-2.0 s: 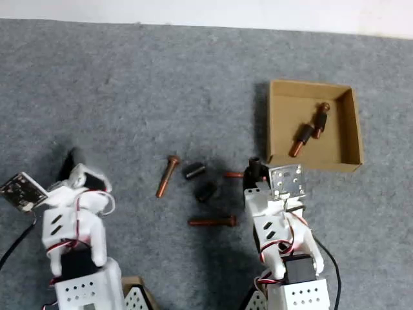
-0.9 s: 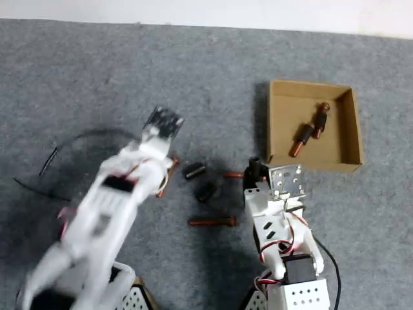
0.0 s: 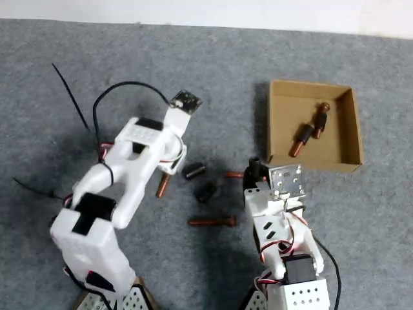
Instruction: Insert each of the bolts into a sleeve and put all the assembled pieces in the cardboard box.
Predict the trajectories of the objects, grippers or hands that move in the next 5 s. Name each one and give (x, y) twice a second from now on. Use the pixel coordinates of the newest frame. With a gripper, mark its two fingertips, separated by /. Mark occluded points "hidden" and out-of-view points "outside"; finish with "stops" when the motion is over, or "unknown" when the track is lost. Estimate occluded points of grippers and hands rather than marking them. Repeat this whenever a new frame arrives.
copper bolt: (168, 176) (167, 176) (164, 177) hidden hidden (153, 145) (181, 151) (183, 149) (185, 142) (189, 150) (193, 159)
black sleeve: (255, 169) (255, 169) (255, 169) (251, 170) (232, 172) (217, 173) (217, 173) (216, 173) (213, 173) (209, 175) (206, 176)
left gripper: (162, 165)/(179, 170) (166, 165)/(176, 169) (162, 161)/(170, 166) (141, 145)/(149, 148) (141, 139)/(153, 142) (148, 136)/(162, 139) (177, 142)/(190, 147) (175, 143)/(190, 145) (173, 132)/(189, 134) (178, 142)/(194, 143) (184, 151)/(198, 152)
right gripper: (248, 169)/(261, 166) (248, 169)/(261, 166) (248, 169)/(261, 166) (245, 169)/(257, 166) (225, 172)/(238, 167) (210, 174)/(223, 168) (210, 174)/(223, 168) (209, 174)/(222, 168) (205, 174)/(218, 167) (203, 175)/(215, 168) (200, 175)/(212, 168)

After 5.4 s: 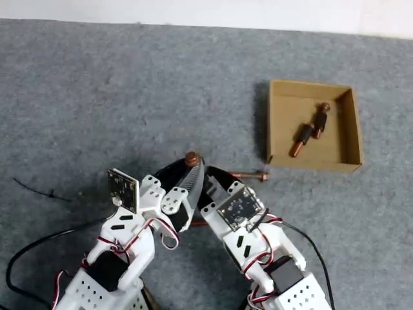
copper bolt: (196, 166) (218, 161) (239, 157) (258, 152) (268, 145) (279, 134) (291, 114) hidden (294, 139) stops
black sleeve: (203, 177) (222, 170) (240, 162) (258, 155) (268, 149) (276, 143) hidden hidden (296, 134) stops
left gripper: (188, 158)/(202, 160) (163, 149)/(175, 149) (138, 139)/(149, 138) (117, 133)/(126, 132) (114, 140)/(120, 140) (112, 146)/(116, 147) stops
right gripper: (198, 175)/(210, 168) (215, 168)/(228, 161) (233, 161)/(246, 154) (248, 154)/(263, 147) (258, 147)/(273, 141) (270, 137)/(284, 133) (285, 119)/(298, 118) (286, 125)/(302, 126) (249, 134)/(271, 134) (207, 159)/(231, 156) (196, 175)/(219, 172)

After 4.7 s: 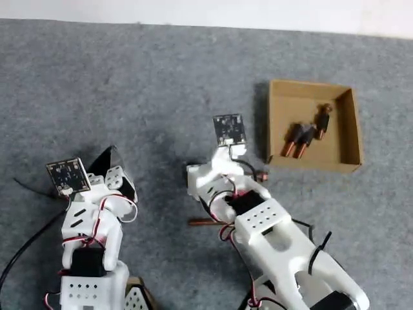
black sleeve: hidden hidden hidden hidden (203, 196) hidden hidden hidden hidden (214, 193) hidden
right gripper: (196, 172)/(219, 168) (197, 177)/(219, 175) (199, 182)/(219, 183) (202, 179)/(221, 178) (211, 168)/(230, 164) (196, 191)/(216, 187) (194, 197)/(213, 195) (195, 195)/(211, 195) (201, 192)/(215, 193) (209, 183)/(222, 183) (217, 171)/(230, 170)

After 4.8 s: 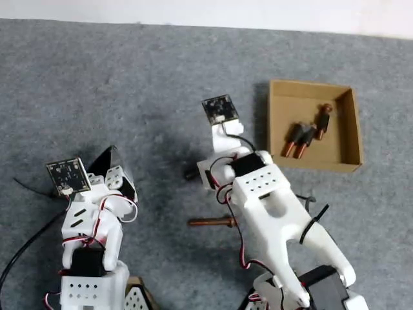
black sleeve: hidden hidden (225, 160) (225, 152) (228, 143) (262, 143) (279, 149) (295, 155) (308, 160) (317, 162) (321, 163)
left gripper: (112, 146)/(116, 147) (112, 146)/(116, 147) (112, 146)/(116, 147) (112, 146)/(116, 147) (112, 146)/(116, 147) (112, 146)/(116, 147) (130, 154)/(134, 156) (149, 162)/(152, 164) (175, 165)/(179, 169) (228, 165)/(233, 178) (241, 166)/(245, 182)
right gripper: (212, 173)/(225, 172) (224, 167)/(237, 165) (219, 155)/(232, 150) (219, 147)/(232, 142) (223, 138)/(236, 132) (256, 136)/(270, 133) (273, 142)/(286, 140) (290, 148)/(303, 148) (303, 153)/(316, 154) (313, 155)/(325, 156) (316, 155)/(329, 157)

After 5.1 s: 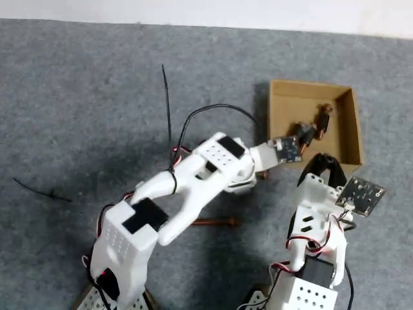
black sleeve: (321, 163) (324, 164) (323, 164) (301, 163) (274, 162) (252, 161) (237, 160) (222, 160) (216, 160) (211, 161) (209, 161)
copper bolt: (246, 175) (246, 175) hidden hidden hidden (210, 133) (202, 134) (194, 136) (193, 137) (194, 137) (199, 145)
left gripper: (241, 166)/(245, 183) (245, 170)/(247, 180) (233, 164)/(237, 172) (223, 152)/(229, 159) (215, 140)/(222, 145) (206, 134)/(216, 137) (198, 136)/(210, 138) (189, 138)/(205, 139) (189, 139)/(204, 139) (190, 139)/(203, 140) (195, 146)/(211, 149)
right gripper: (317, 155)/(330, 157) (320, 156)/(333, 159) (319, 156)/(332, 158) (296, 155)/(309, 156) (267, 155)/(282, 153) (244, 155)/(259, 151) (230, 156)/(243, 148) (215, 157)/(226, 145) (208, 158)/(220, 146) (203, 159)/(216, 148) (201, 159)/(214, 147)

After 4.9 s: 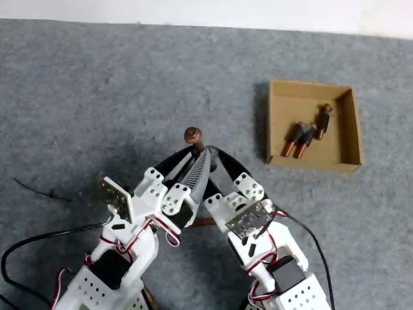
black sleeve: (209, 161) (208, 161) (211, 161) (216, 159) (229, 151) (256, 139) (277, 135) (296, 122) (306, 105) (299, 109) (294, 113)
copper bolt: (198, 144) (204, 151) (210, 155) (215, 156) (230, 148) (257, 134) (278, 130) (297, 118) (307, 103) (301, 108) (297, 112)
left gripper: (195, 146)/(208, 147) (196, 147)/(220, 154) (192, 144)/(219, 152) (184, 139)/(210, 144) (173, 132)/(198, 136) (171, 131)/(196, 134) (171, 132)/(197, 135) (168, 132)/(193, 134) (158, 129)/(184, 130) (150, 128)/(176, 128) (143, 127)/(169, 126)
right gripper: (201, 159)/(214, 147) (201, 158)/(214, 147) (203, 158)/(216, 146) (206, 157)/(219, 144) (221, 146)/(237, 137) (248, 131)/(264, 125) (268, 127)/(286, 124) (287, 113)/(305, 114) (288, 100)/(307, 102) (260, 110)/(280, 109) (237, 118)/(259, 114)

